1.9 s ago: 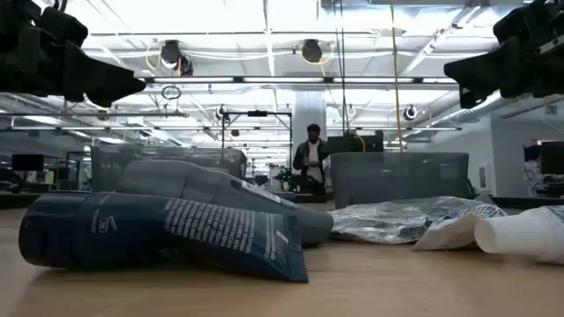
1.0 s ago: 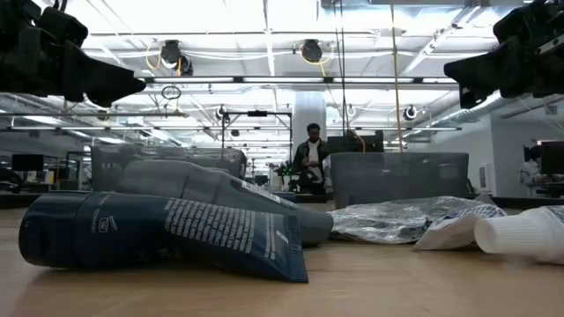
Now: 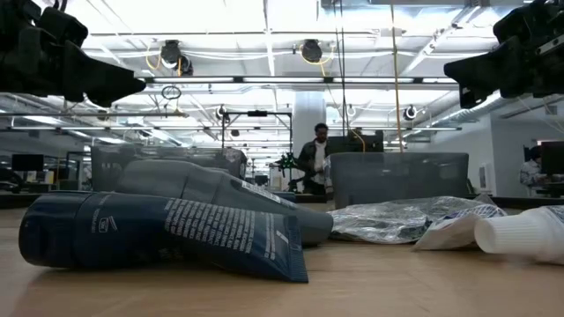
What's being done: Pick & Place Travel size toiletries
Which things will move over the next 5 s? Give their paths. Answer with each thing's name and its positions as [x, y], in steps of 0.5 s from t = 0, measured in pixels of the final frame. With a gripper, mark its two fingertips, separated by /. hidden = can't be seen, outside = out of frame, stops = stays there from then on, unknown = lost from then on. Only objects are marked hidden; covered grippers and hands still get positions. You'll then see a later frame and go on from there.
robot's right gripper: [450, 81]/[450, 82] [450, 81]/[450, 81] [450, 78]/[450, 78] [446, 84]/[446, 85] outside outside outside/[399, 18] [458, 112]/[423, 124] [452, 186]/[422, 179] [457, 215]/[431, 204] [463, 219]/[437, 209]

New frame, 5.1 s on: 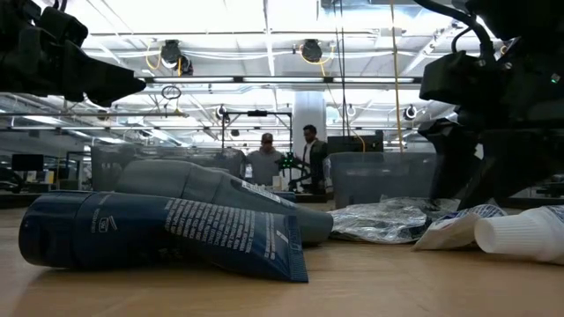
small plastic-wrapped oval brush: [430, 210] [432, 210] [435, 209] [438, 208] [438, 208] [436, 208] [434, 209] [430, 209] [428, 207] [426, 194] [418, 153]
robot's right gripper: [463, 219]/[439, 210] [460, 218]/[444, 213] [455, 217]/[448, 214] [450, 215]/[450, 215] [440, 197]/[436, 196] [457, 194]/[436, 190] [473, 218]/[456, 216] [473, 226]/[466, 225] [466, 225]/[466, 225] [456, 198]/[456, 198] [444, 153]/[444, 153]

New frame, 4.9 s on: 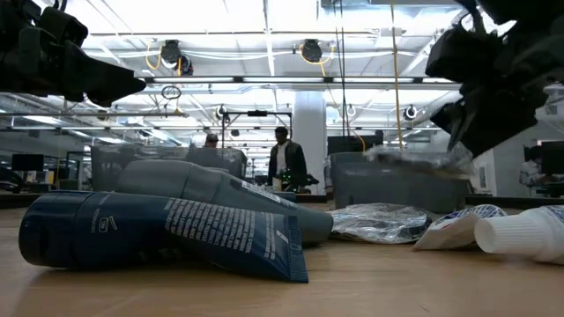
small plastic-wrapped oval brush: [420, 163] [410, 114] [413, 63] [382, 62] [364, 74] [353, 95] [354, 106] [358, 110] [360, 113] [354, 119] [351, 158]
robot's right gripper: [445, 161]/[445, 161] [435, 114]/[435, 114] [432, 69]/[432, 69] [401, 61]/[401, 61] [371, 90]/[371, 90] [365, 107]/[365, 107] [369, 116]/[369, 116] [373, 122]/[373, 122] [374, 120]/[374, 120] [367, 127]/[367, 127] [368, 163]/[368, 163]

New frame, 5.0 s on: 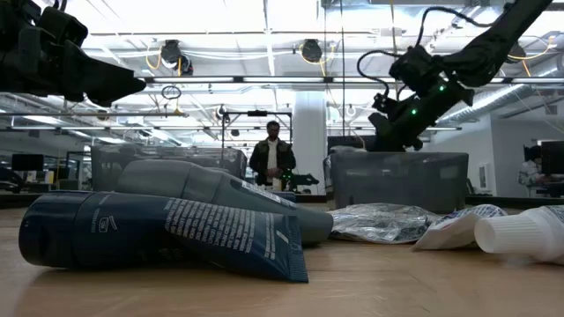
small plastic-wrapped oval brush: [351, 158] [354, 176] [354, 178] [356, 185] [357, 188] [357, 188] [357, 188] hidden hidden hidden hidden
robot's right gripper: [368, 163]/[368, 163] [371, 174]/[371, 174] [371, 174]/[371, 174] [375, 178]/[375, 178] [375, 179]/[375, 179] [375, 179]/[376, 179] [374, 178]/[377, 179] [362, 155]/[366, 156] [346, 91]/[347, 97] [376, 60]/[361, 75] [396, 152]/[376, 154]

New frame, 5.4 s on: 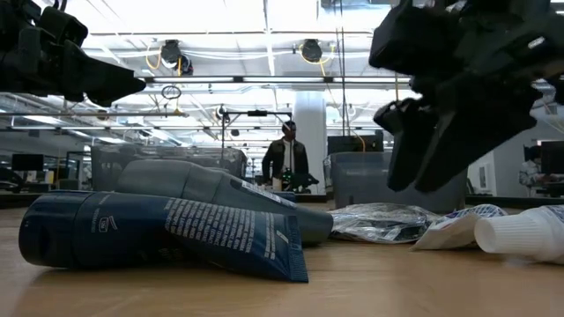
oval brush in crinkled clear wrapper: [381, 223] [374, 222] [368, 220] [361, 219] [358, 218] [359, 216] [372, 189] [392, 147] [423, 94] [446, 62] [442, 53]
gray bottle with barcode: [219, 203] [213, 203] [207, 204] [202, 204] stops
robot's right gripper: [414, 188]/[391, 190] [399, 191]/[381, 192] [408, 228]/[387, 224] [391, 227]/[383, 225] [382, 225]/[381, 225] [383, 223]/[383, 223] [389, 178]/[389, 178] [410, 140]/[410, 140] [434, 98]/[434, 98] [459, 72]/[459, 72] [447, 76]/[447, 76]

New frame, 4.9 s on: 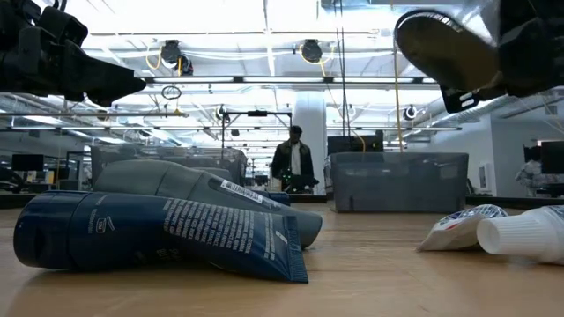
oval brush in crinkled clear wrapper: [448, 51] [421, 63] [393, 78] [381, 95] [384, 109] [376, 121] [367, 133] [362, 151] [362, 171] [362, 178] [362, 180]
robot's right gripper: [453, 66]/[453, 66] [436, 82]/[436, 82] [412, 96]/[412, 96] [402, 110]/[402, 110] [402, 121]/[402, 121] [401, 126]/[401, 126] [386, 117]/[386, 117] [380, 158]/[380, 158] [377, 166]/[377, 166] stops

